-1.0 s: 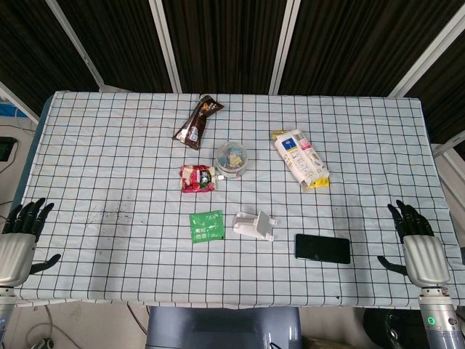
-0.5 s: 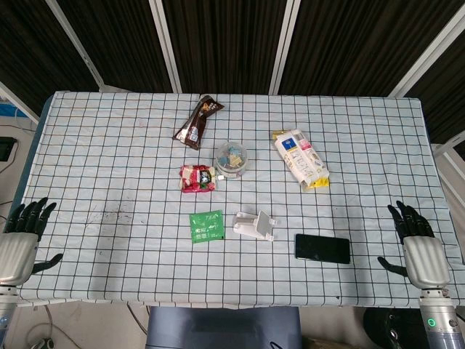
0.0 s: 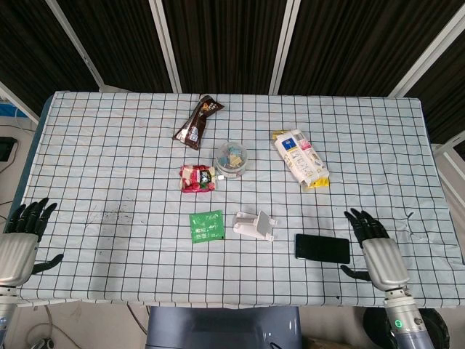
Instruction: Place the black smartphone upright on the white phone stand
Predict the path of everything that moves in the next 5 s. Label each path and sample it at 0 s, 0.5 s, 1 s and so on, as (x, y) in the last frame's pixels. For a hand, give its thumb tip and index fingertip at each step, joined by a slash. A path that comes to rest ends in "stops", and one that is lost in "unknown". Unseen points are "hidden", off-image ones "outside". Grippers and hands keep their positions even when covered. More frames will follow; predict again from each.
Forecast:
black smartphone: (323, 249) (323, 249) (323, 249) (323, 249) (322, 249) (322, 249) (322, 249) (321, 250) (318, 241) (305, 227) (278, 218)
right robot hand: (341, 267)/(345, 212) (320, 266)/(321, 218) (311, 265)/(311, 224) (312, 264)/(313, 229) (313, 263)/(314, 233) (312, 262)/(314, 233) (312, 262)/(314, 234) (312, 263)/(313, 235) (307, 253)/(311, 225) (295, 238)/(302, 211) (271, 231)/(276, 207)

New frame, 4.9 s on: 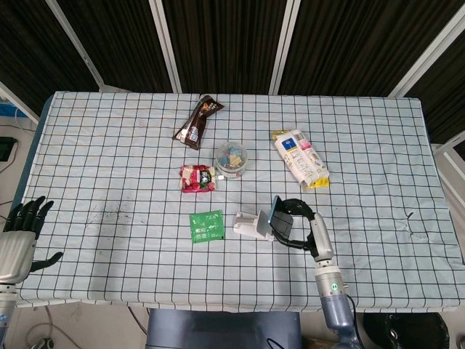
black smartphone: (280, 219) (270, 217) (267, 217) (267, 217) (266, 219) (266, 220) (264, 220) stops
right robot hand: (273, 231)/(278, 207) (263, 228)/(267, 205) (261, 226)/(265, 205) (260, 227)/(264, 207) (259, 228)/(263, 209) (258, 230)/(262, 210) (257, 232)/(264, 207) (257, 234)/(272, 199) (258, 235)/(284, 192) (275, 236)/(301, 191) (320, 230)/(349, 182)

